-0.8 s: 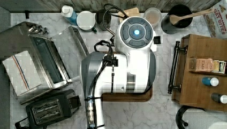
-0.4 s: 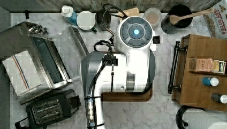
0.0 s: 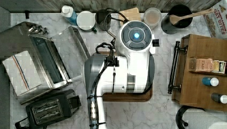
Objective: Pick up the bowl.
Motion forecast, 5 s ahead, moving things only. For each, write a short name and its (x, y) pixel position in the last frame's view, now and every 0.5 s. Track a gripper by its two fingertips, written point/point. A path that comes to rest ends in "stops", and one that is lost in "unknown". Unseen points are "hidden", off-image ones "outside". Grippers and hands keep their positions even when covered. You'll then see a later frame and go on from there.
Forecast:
black bowl: hidden hidden (138, 80) (138, 80) (138, 80) (138, 80) (138, 80) (138, 80) (138, 79) (137, 79) (134, 74)
gripper: (128, 55)/(125, 52) (137, 72)/(134, 69) (158, 84)/(153, 75) (159, 95)/(151, 80) (153, 97)/(146, 83) (151, 103)/(144, 89) (151, 104)/(144, 90) (150, 100)/(144, 87) (148, 95)/(146, 91) (148, 94)/(147, 91) (148, 91)/(147, 88)

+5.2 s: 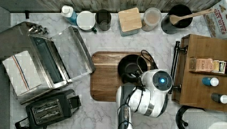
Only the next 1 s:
black bowl: (133, 69) (117, 56) (106, 50)
gripper: (144, 82)/(143, 80) (134, 66)/(131, 64) (128, 53)/(124, 52)

